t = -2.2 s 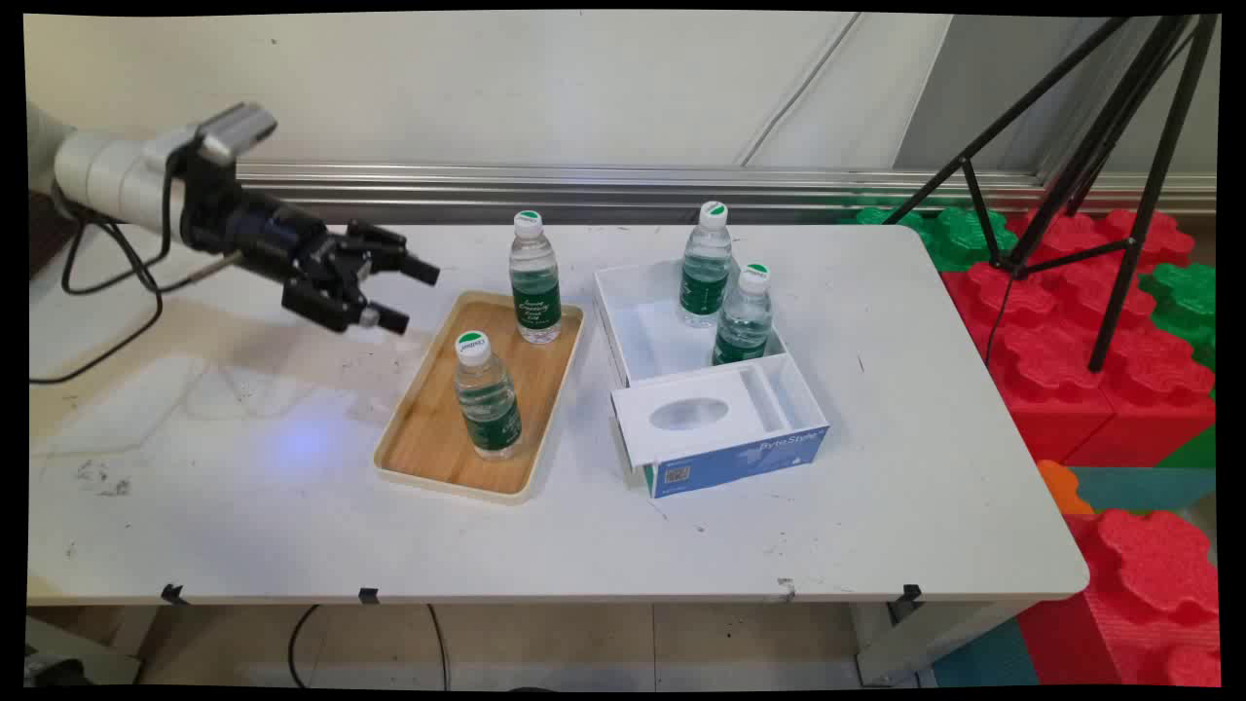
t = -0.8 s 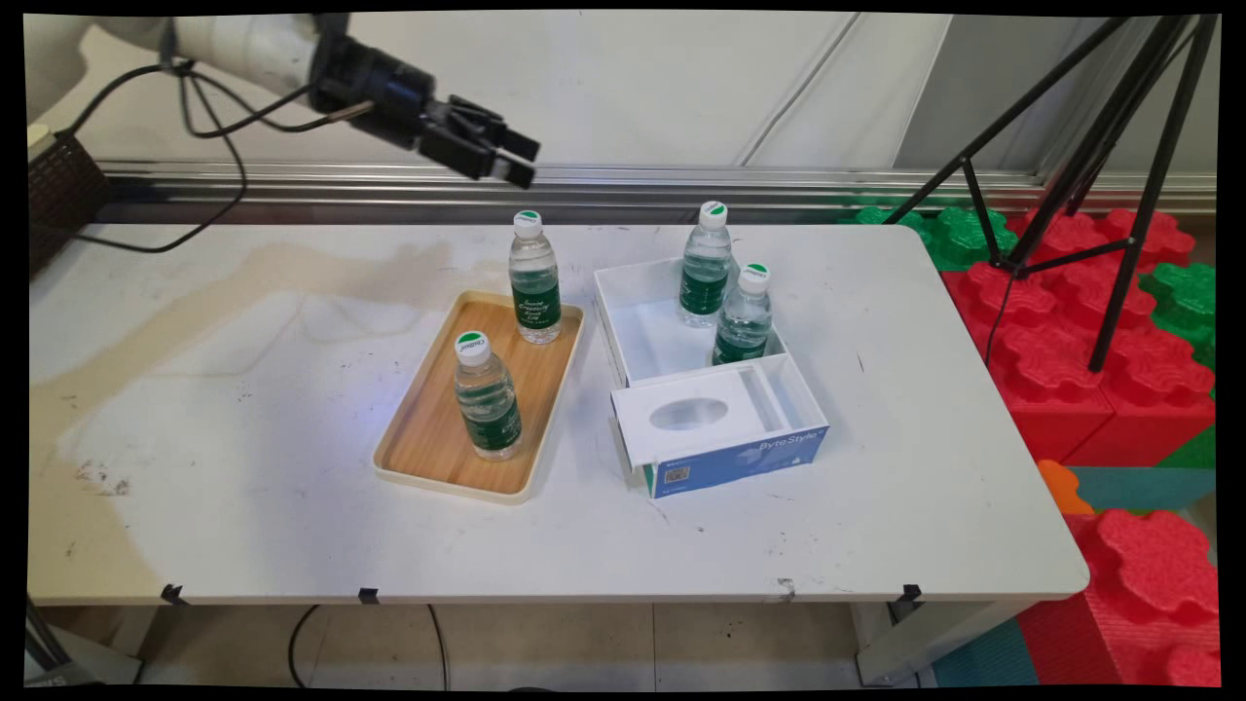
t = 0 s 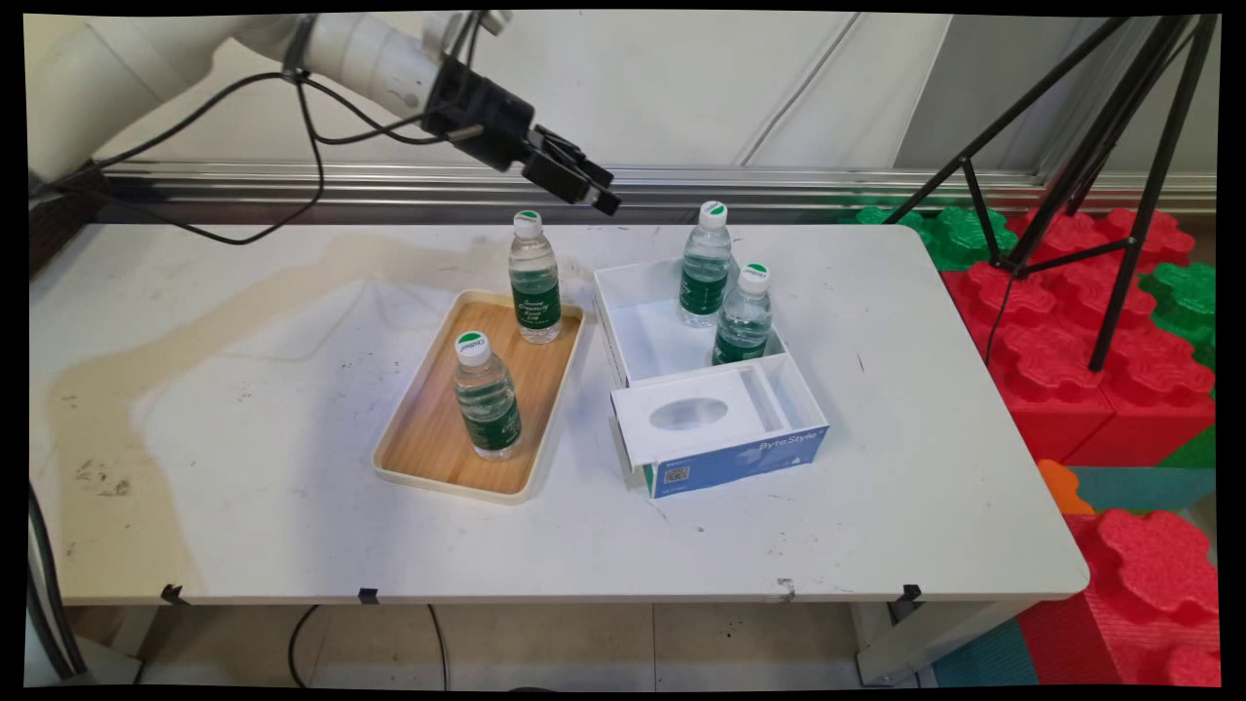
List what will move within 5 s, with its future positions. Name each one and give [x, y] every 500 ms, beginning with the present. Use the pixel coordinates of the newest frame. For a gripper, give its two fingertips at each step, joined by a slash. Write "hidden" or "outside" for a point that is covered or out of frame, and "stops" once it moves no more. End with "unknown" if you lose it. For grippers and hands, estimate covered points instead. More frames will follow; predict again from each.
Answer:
water bottle with green label: [705, 267] [705, 267] [705, 267] [705, 267] [705, 267] [705, 266] [705, 265] [705, 265] [703, 268] [701, 248] [710, 198]
black two-finger gripper: [617, 208]/[609, 181] [652, 225]/[642, 198] [681, 237]/[672, 208] [703, 245]/[693, 215] [722, 252]/[711, 221] [731, 259]/[719, 227] [732, 265]/[720, 232] [724, 265]/[720, 242] [722, 268]/[718, 247] [721, 248]/[717, 226] [731, 192]/[727, 173]

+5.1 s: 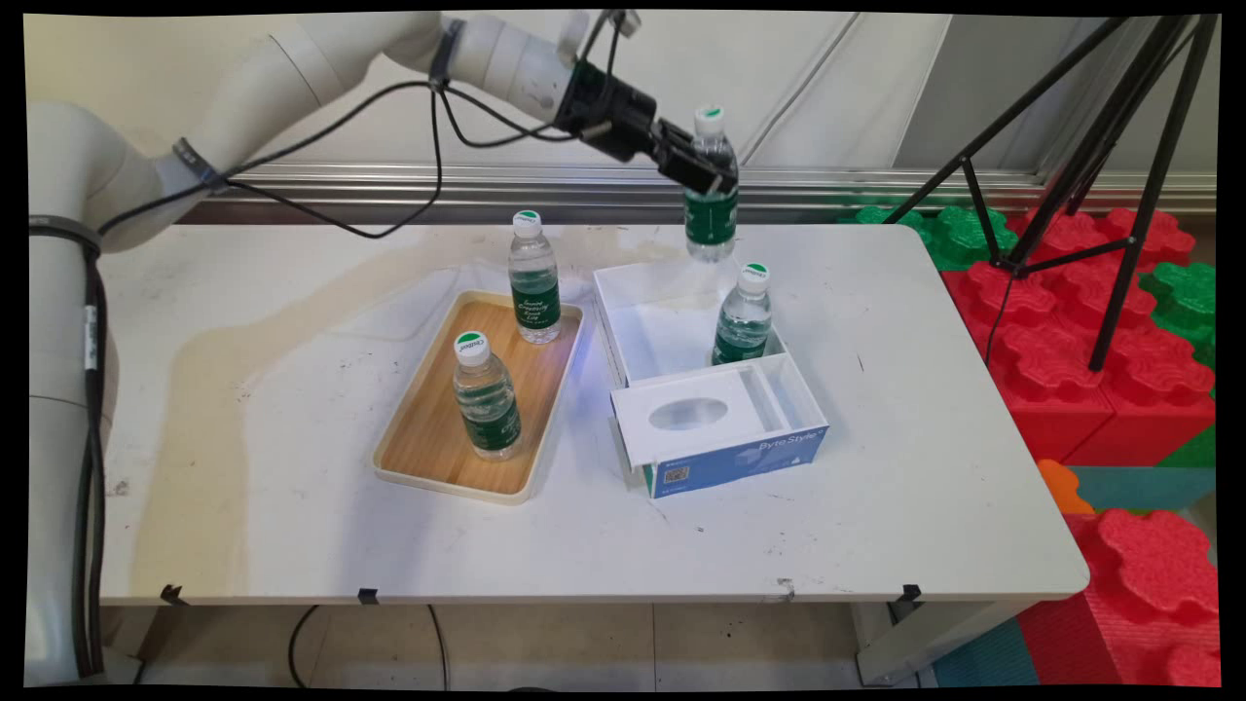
water bottle with green label: [711, 191] [690, 133] [647, 98] [589, 94] [521, 118] [466, 154] [437, 187] [428, 213] [426, 244] [428, 268] [445, 266]
black two-finger gripper: [732, 185]/[728, 166] [714, 123]/[710, 107] [669, 81]/[668, 65] [608, 73]/[609, 57] [536, 103]/[541, 86] [481, 145]/[490, 129] [451, 180]/[464, 164] [441, 207]/[455, 191] [438, 241]/[453, 222] [440, 269]/[455, 247] [458, 269]/[472, 246]

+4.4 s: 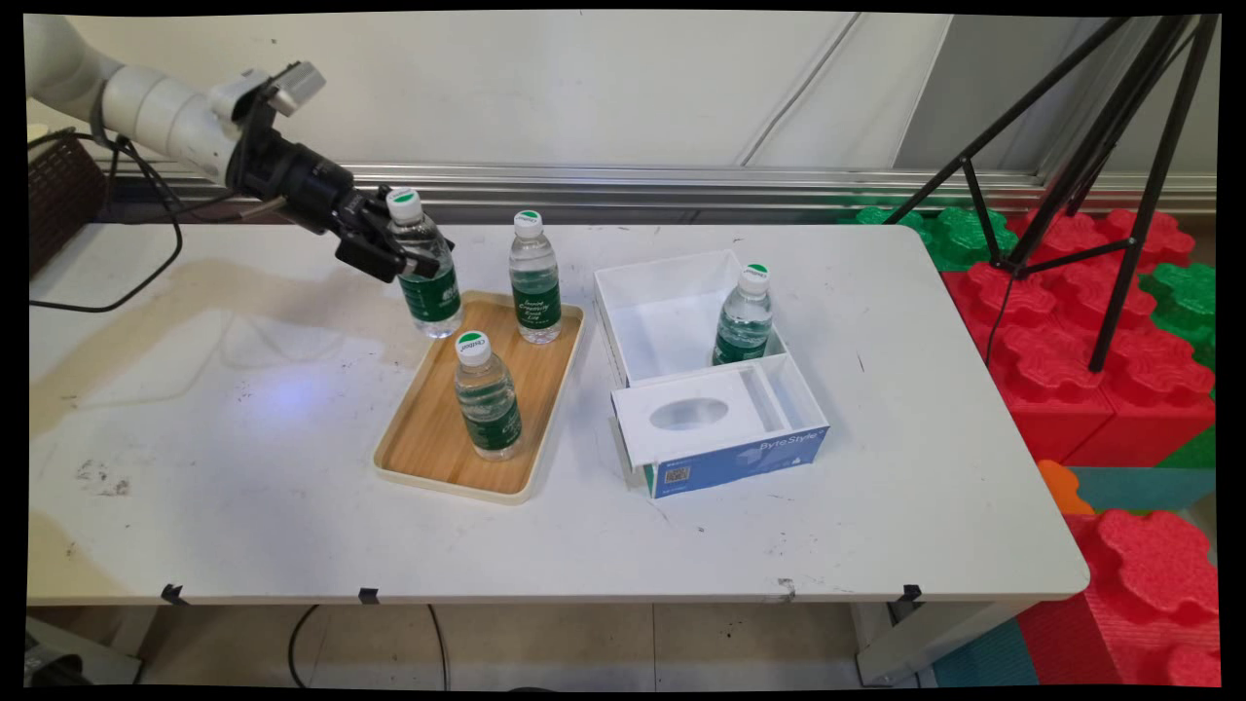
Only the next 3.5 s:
water bottle with green label: [424, 269] [441, 266] [457, 264] [470, 261] [478, 260] [475, 264] stops
black two-finger gripper: [436, 269]/[452, 247] [454, 269]/[469, 246] [470, 268]/[483, 244] [483, 265]/[493, 242] [492, 264]/[500, 241] [489, 269]/[497, 246] stops

